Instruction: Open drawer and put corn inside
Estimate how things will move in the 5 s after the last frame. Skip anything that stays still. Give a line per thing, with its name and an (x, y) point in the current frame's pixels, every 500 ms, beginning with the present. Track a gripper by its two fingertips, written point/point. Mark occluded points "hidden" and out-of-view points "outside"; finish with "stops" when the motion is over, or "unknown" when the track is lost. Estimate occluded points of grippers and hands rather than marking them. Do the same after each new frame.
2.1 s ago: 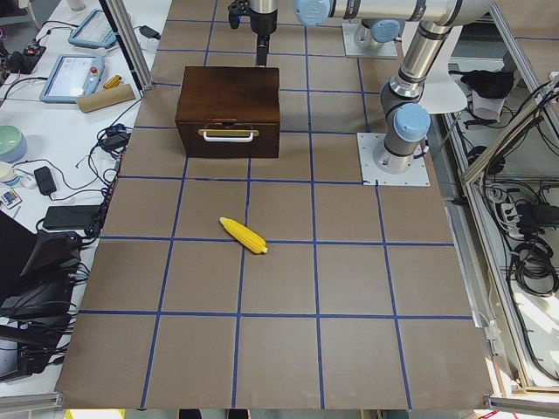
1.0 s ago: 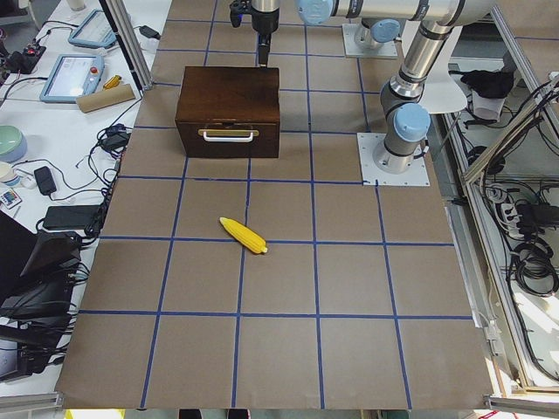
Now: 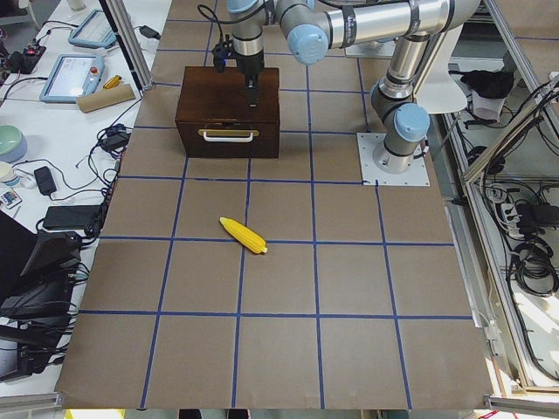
wooden drawer with white handle: (229, 118) (229, 118) (229, 118) (229, 118) (229, 118) (229, 118) (229, 118) (229, 120) (228, 126) (228, 132) (228, 137)
robot's left gripper: (253, 117)/(254, 96) (243, 148)/(246, 126) (236, 168)/(238, 145) (229, 170)/(231, 147) (224, 158)/(226, 134) (225, 160)/(226, 136) (226, 163)/(227, 139) (226, 165)/(226, 141) (227, 173)/(227, 149) (229, 183)/(228, 159) (230, 188)/(228, 163)

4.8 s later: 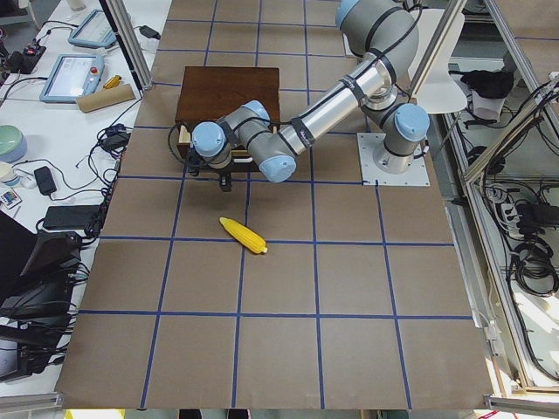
wooden drawer with white handle: (228, 134) (228, 140) (228, 145) stops
robot's left gripper: (229, 186)/(228, 162) (230, 191)/(229, 167) (233, 199)/(231, 174) (232, 197)/(230, 172) (232, 192)/(232, 167) (238, 209)/(243, 185) (236, 230)/(242, 206) (236, 241)/(241, 216) (240, 247)/(244, 224) (242, 251)/(246, 228) (242, 248)/(245, 232)

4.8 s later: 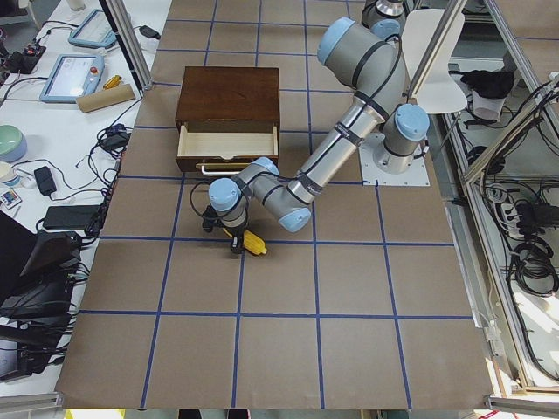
yellow corn cob: (244, 236) (242, 235) (240, 234) (239, 224) (233, 187) (227, 151) (224, 130) (226, 128) (227, 139) (229, 150) (229, 150)
robot's left gripper: (241, 251)/(245, 228) (242, 244)/(244, 236) (243, 241)/(243, 239) (242, 240)/(242, 238) (239, 215)/(239, 214) (232, 164)/(232, 163) (229, 139)/(229, 138) (230, 140)/(231, 135) (228, 144)/(230, 123) (233, 128)/(235, 107) (245, 82)/(249, 63)

